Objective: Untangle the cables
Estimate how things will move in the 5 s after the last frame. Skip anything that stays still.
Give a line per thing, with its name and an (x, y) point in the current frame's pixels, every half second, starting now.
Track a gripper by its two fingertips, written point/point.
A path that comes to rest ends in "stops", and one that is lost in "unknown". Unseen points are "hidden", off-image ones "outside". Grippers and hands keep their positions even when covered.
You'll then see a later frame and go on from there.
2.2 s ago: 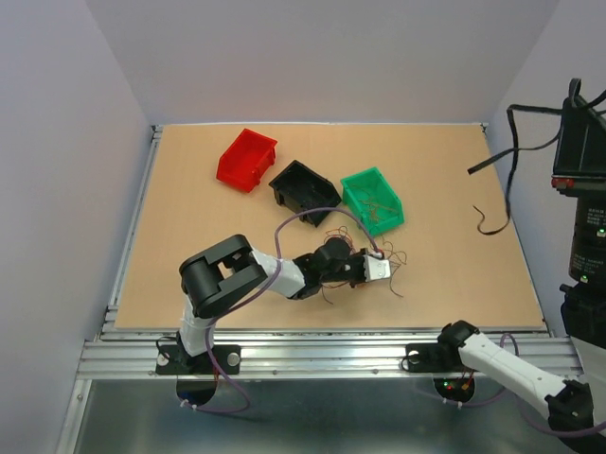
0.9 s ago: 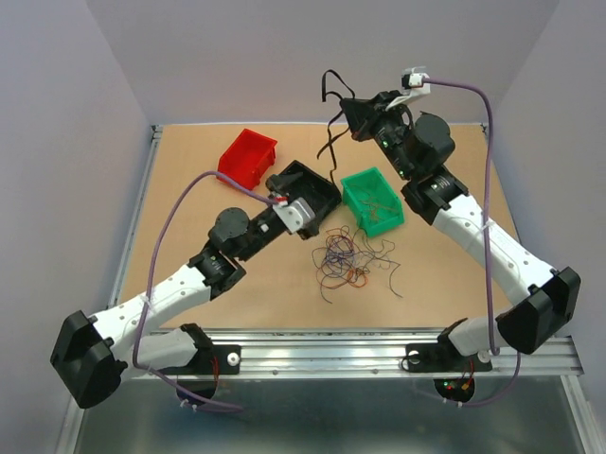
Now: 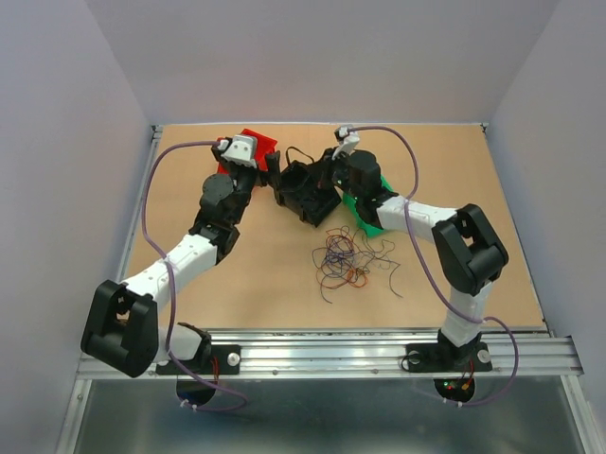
flat black cable: (303, 174) (305, 183) (305, 191) stops
green plastic bin: (372, 201) (372, 201) (372, 201) (372, 201) (372, 201) (372, 201) (372, 201) (374, 201) (384, 192) stops
robot's left gripper: (245, 144)/(278, 151) (251, 146)/(283, 154) (256, 149)/(287, 159) (257, 149)/(288, 159) (255, 149)/(286, 159) (269, 147)/(298, 162) (296, 158)/(320, 177) (287, 160)/(314, 173) (285, 176)/(311, 176) (267, 169)/(293, 168) (265, 158)/(292, 159)
robot's right gripper: (307, 165)/(307, 165) (320, 173)/(320, 173) (310, 183)/(310, 183) (309, 192)/(309, 192) (305, 176)/(311, 173) (317, 178)/(334, 172) (344, 188)/(364, 183) (359, 203)/(366, 201) (362, 181)/(380, 178) (346, 178)/(361, 173) (322, 189)/(333, 182)

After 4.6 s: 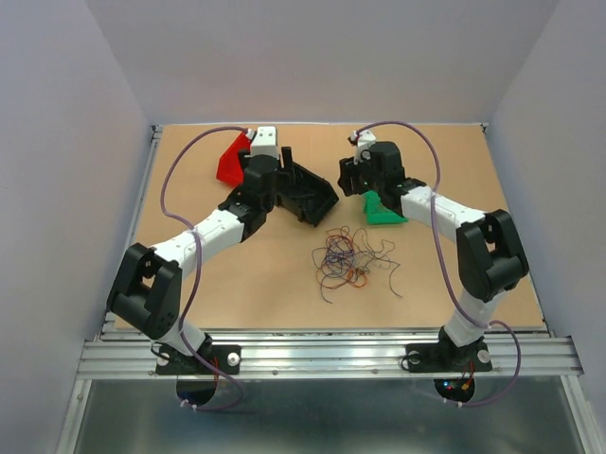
flat black cable: (305, 191) (305, 191) (314, 180) stops
tangle of thin coloured wires: (349, 259) (349, 259) (349, 259) (349, 259) (349, 259) (349, 259) (343, 253) (334, 244) (329, 242) (328, 251) (328, 257)
thin black wire: (367, 259) (367, 259) (367, 259) (367, 259) (367, 259) (367, 259) (359, 251) (347, 240) (340, 236) (338, 245) (337, 251)
black plastic bin: (305, 192) (305, 192) (313, 179) stops
robot's left gripper: (261, 163)/(288, 163) (265, 159)/(292, 161) (268, 157)/(296, 161) (303, 172)/(327, 191) (364, 230)/(371, 259) (374, 256)/(374, 257) (374, 231)/(374, 231) (351, 197)/(351, 197) (346, 200)/(346, 200) (351, 214)/(351, 214) (350, 223)/(350, 223)
robot's right gripper: (339, 182)/(353, 175) (321, 186)/(330, 180) (333, 174)/(337, 172) (335, 163)/(358, 156) (395, 158)/(429, 161) (400, 165)/(433, 169) (381, 176)/(410, 173) (358, 203)/(376, 188) (354, 223)/(365, 201) (349, 228)/(359, 205) (351, 219)/(352, 218)

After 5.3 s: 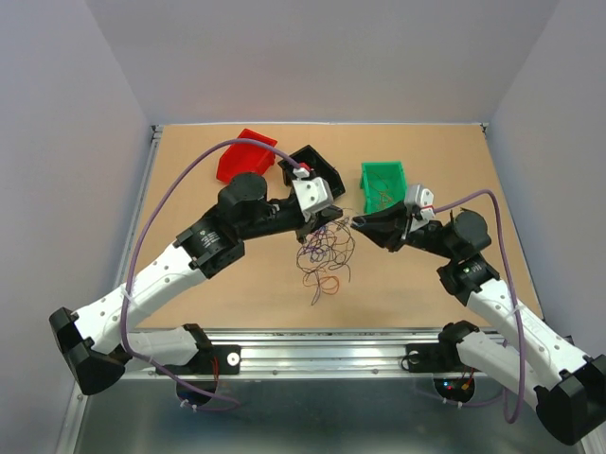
tangle of thin coloured wires: (325, 252) (327, 261) (326, 264) (327, 265) (324, 254) (312, 244) (317, 248) (307, 227) (289, 196) (259, 193) (232, 196)
thin black wire: (333, 246) (336, 254) (336, 257) (337, 258) (335, 247) (321, 237) (327, 239) (339, 217) (371, 183) (447, 206) (429, 205)
robot's left gripper: (342, 212)/(342, 212) (344, 224)/(344, 224) (347, 232)/(347, 232) (348, 231)/(348, 231) (341, 219)/(341, 219) (331, 209)/(331, 209) (333, 211)/(333, 211) (291, 168)/(291, 168) (249, 149)/(249, 149) (232, 150)/(232, 150) (188, 145)/(188, 145)
robot's right gripper: (351, 222)/(353, 217) (347, 242)/(353, 215) (348, 245)/(349, 229) (346, 243)/(346, 240) (348, 235)/(348, 235) (340, 243)/(344, 218) (337, 231)/(339, 221) (368, 185)/(368, 185) (427, 177)/(427, 177) (460, 192)/(460, 192) (468, 194)/(468, 194)

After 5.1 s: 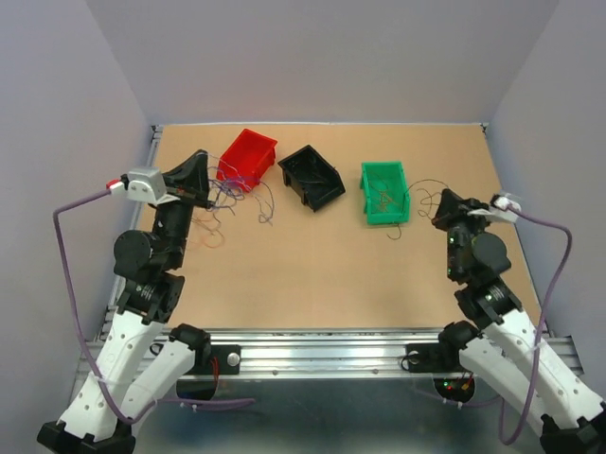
tangle of thin coloured wires: (227, 197) (254, 212) (238, 225) (240, 225) (243, 224) (248, 225) (246, 225) (248, 225) stops
thin black wire: (420, 202) (349, 191) (322, 165) (320, 165) (322, 165) (319, 174) (312, 177) stops
robot's left gripper: (204, 149)/(204, 149) (206, 159)/(206, 159) (213, 164)/(213, 164) (211, 164)/(211, 164) (211, 164)/(211, 164) (214, 163)/(214, 163) (215, 164)/(215, 164) (217, 164)/(217, 164) (221, 164)/(221, 164) (221, 164)/(221, 164) (226, 163)/(226, 163)
robot's right gripper: (443, 188)/(443, 188) (370, 167)/(370, 167) (325, 144)/(325, 144) (313, 143)/(313, 143) (340, 149)/(340, 149) (332, 157)/(332, 157) (313, 157)/(313, 157) (306, 171)/(306, 171) (305, 171)/(307, 171) (299, 152)/(310, 149) (302, 171)/(323, 164)

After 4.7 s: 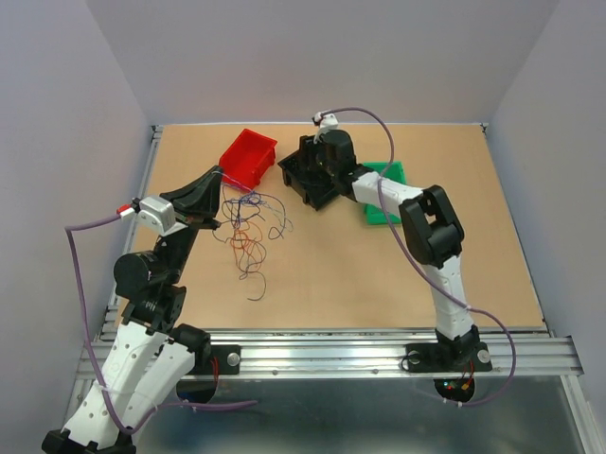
tangle of thin coloured wires: (249, 225) (253, 224) (259, 223) (268, 228) (279, 230) (299, 222) (319, 214) (326, 213) stops
robot's left gripper: (222, 164)/(222, 164) (230, 162)/(230, 162) (244, 162)/(244, 162) (266, 169)/(266, 169) (294, 184)/(294, 184) (285, 174)/(310, 202) (299, 188)/(313, 212) (317, 202)/(328, 228) (315, 195)/(328, 219) (321, 202)/(321, 202) (296, 176)/(296, 176)
robot's right gripper: (298, 154)/(314, 150) (300, 185)/(316, 170) (307, 200)/(316, 176) (296, 212)/(302, 187) (291, 206)/(296, 187) (303, 190)/(303, 190) (339, 172)/(339, 172) (338, 175)/(338, 175) (340, 173)/(340, 173) (348, 176)/(348, 176) (445, 187)/(445, 187)

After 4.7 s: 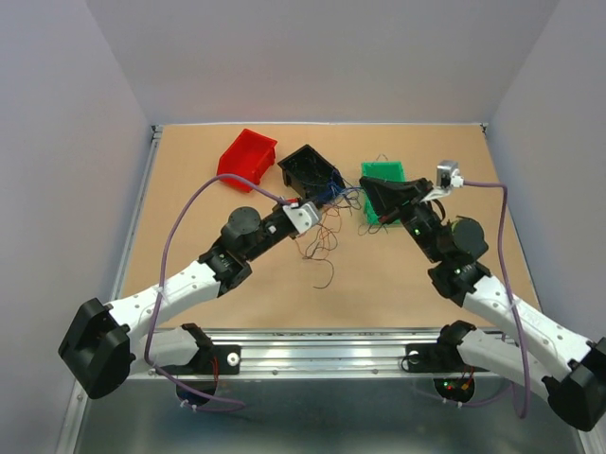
tangle of thin coloured wires: (334, 211) (327, 211) (320, 210) (308, 217) (288, 233) (269, 249) (288, 248) (316, 241) (343, 236) (354, 234) (351, 240)
robot's left gripper: (317, 198)/(317, 198) (274, 165)/(274, 165) (233, 151)/(233, 151) (152, 157)/(152, 157) (139, 158)/(139, 158) (247, 168)/(247, 168) (260, 173)/(260, 173) (260, 156)/(282, 184) (275, 177)/(294, 205) (297, 205)/(305, 236) (320, 228)/(323, 246)
robot's right gripper: (365, 175)/(365, 175) (476, 201)/(476, 201) (490, 210)/(490, 210) (503, 213)/(503, 213) (482, 205)/(502, 214) (325, 228)/(343, 205) (283, 256)/(290, 225) (273, 233)/(273, 233) (348, 195)/(348, 195) (350, 192)/(350, 192) (345, 194)/(345, 194)

